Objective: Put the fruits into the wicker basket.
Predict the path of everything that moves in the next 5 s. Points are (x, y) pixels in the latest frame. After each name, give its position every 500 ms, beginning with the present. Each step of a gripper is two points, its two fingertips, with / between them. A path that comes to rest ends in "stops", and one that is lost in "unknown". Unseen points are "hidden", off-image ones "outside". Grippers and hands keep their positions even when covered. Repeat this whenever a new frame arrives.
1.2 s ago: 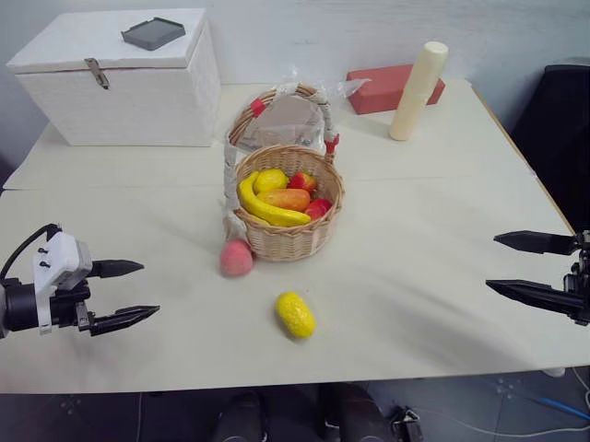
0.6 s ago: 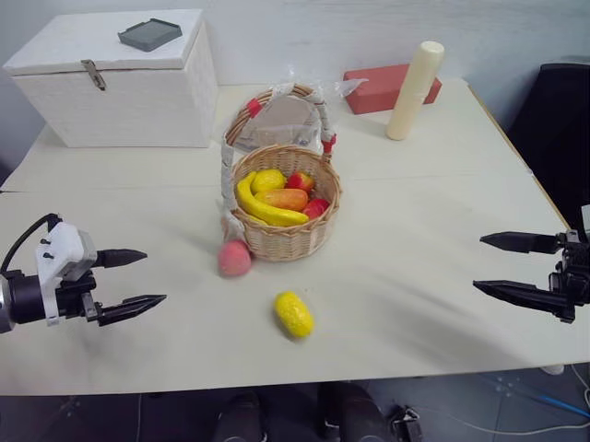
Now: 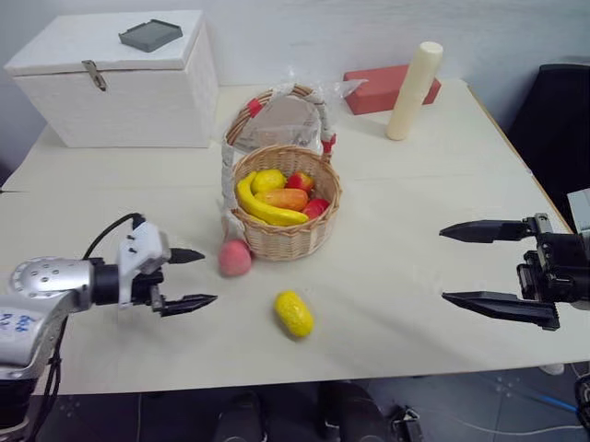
pink peach: (236, 258) (249, 246) (265, 232) (286, 200) (288, 201) (285, 208) (283, 209) (280, 208) (275, 208) (272, 208) (278, 208)
yellow oblong fruit: (295, 314) (297, 312) (300, 310) (301, 309) (299, 310) (296, 310) (294, 310) (300, 306) (315, 243) (303, 168) (277, 178)
wicker basket: (285, 191) (288, 190) (292, 189) (294, 189) (291, 188) (284, 188) (281, 188) (278, 188) (272, 188) (267, 187) (272, 187)
left gripper: (206, 256)/(218, 296) (233, 237)/(247, 270) (258, 224)/(271, 252) (283, 192)/(301, 217) (265, 205)/(277, 239) (227, 237)/(222, 286) (225, 257)/(210, 312) (234, 242)/(220, 296) (246, 220)/(239, 272) (253, 211)/(251, 264) (251, 202)/(252, 255)
right gripper: (439, 233)/(442, 295) (424, 234)/(428, 300) (419, 234)/(421, 299) (424, 227)/(418, 289) (406, 236)/(398, 293) (365, 257)/(361, 307) (316, 284)/(307, 326) (303, 292)/(293, 328) (318, 236)/(308, 260) (316, 150)/(299, 176) (325, 141)/(301, 169)

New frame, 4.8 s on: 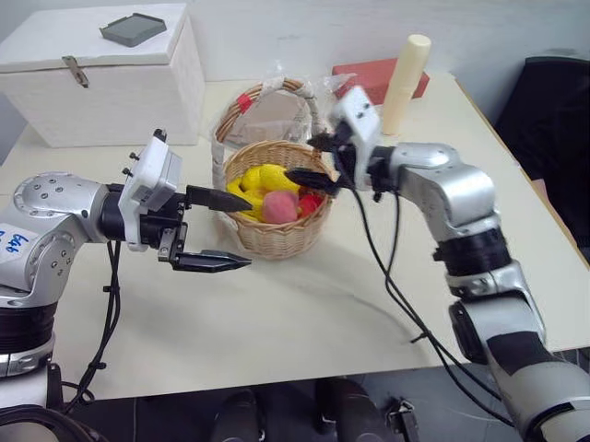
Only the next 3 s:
pink peach: (279, 208) (275, 209) (270, 209) (341, 196) (409, 197) (432, 227) (445, 245)
yellow oblong fruit: (279, 179) (277, 177) (277, 174) (355, 165) (435, 168) (458, 196) (471, 214)
wicker basket: (273, 187) (269, 187) (264, 187) (341, 167) (421, 165) (445, 196) (459, 215)
left gripper: (253, 206)/(252, 262) (252, 193)/(254, 247) (254, 179)/(259, 234) (271, 178)/(276, 231) (279, 178)/(283, 230) (276, 185)/(277, 233) (274, 189)/(274, 235)
right gripper: (306, 142)/(284, 173) (314, 139)/(296, 158) (297, 134)/(286, 139) (387, 125)/(389, 147) (489, 146)/(496, 177) (541, 213)/(550, 244) (572, 253)/(583, 284)

